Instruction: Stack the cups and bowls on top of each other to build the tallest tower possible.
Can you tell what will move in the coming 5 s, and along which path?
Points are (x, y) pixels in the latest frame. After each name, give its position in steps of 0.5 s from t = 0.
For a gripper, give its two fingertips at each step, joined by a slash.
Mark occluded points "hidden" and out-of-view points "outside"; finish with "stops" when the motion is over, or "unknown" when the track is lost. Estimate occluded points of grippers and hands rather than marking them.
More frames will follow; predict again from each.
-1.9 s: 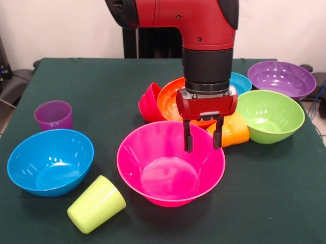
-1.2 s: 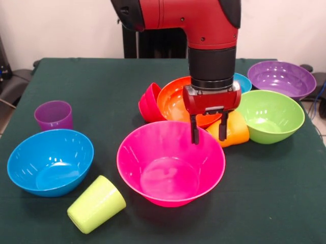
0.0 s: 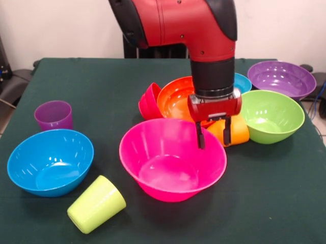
large pink bowl: (173, 159) (182, 149) (182, 149) (181, 150) (171, 160) (167, 158) (168, 152) (169, 133) (159, 101) (142, 75) (143, 63)
gripper: (226, 144)/(207, 147) (229, 155)/(210, 158) (228, 155)/(211, 158) (227, 154)/(211, 157) (218, 147)/(215, 147) (214, 138)/(214, 138) (213, 132)/(213, 132) (214, 118)/(214, 118) (203, 87)/(203, 87) (185, 58)/(185, 58) (187, 41)/(187, 41)

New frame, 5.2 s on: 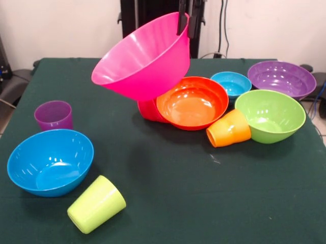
large pink bowl: (144, 59) (149, 50) (153, 41) (155, 37) (159, 34) (166, 49) (172, 66) stops
orange bowl: (193, 103) (193, 103) (193, 103) (193, 103) (193, 103) (193, 102) (169, 94) (162, 92) stops
small red bowl: (153, 103) (153, 103) (153, 103) (153, 103) (153, 103) (150, 104) (145, 104) (143, 104) stops
gripper: (188, 37)/(188, 37) (192, 27)/(192, 27) (194, 20)/(194, 20) (196, 17)/(196, 17) (199, 15)/(199, 15) (205, 21)/(201, 21) (216, 22)/(197, 22) (221, 20)/(201, 20) (222, 18)/(202, 18) (224, 18)/(204, 18) (225, 18)/(204, 17)

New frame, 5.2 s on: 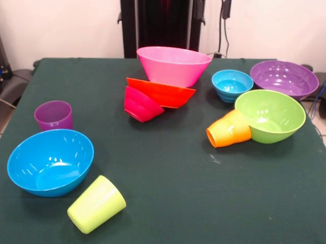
gripper: (224, 18)/(204, 17) (226, 18)/(205, 17) (235, 16)/(214, 17) (245, 17)/(223, 17) (253, 16)/(231, 17) (259, 20)/(236, 21) (258, 30)/(236, 32) (256, 41)/(234, 42) (256, 42)/(234, 43) (253, 42)/(232, 43) (247, 42)/(227, 42)

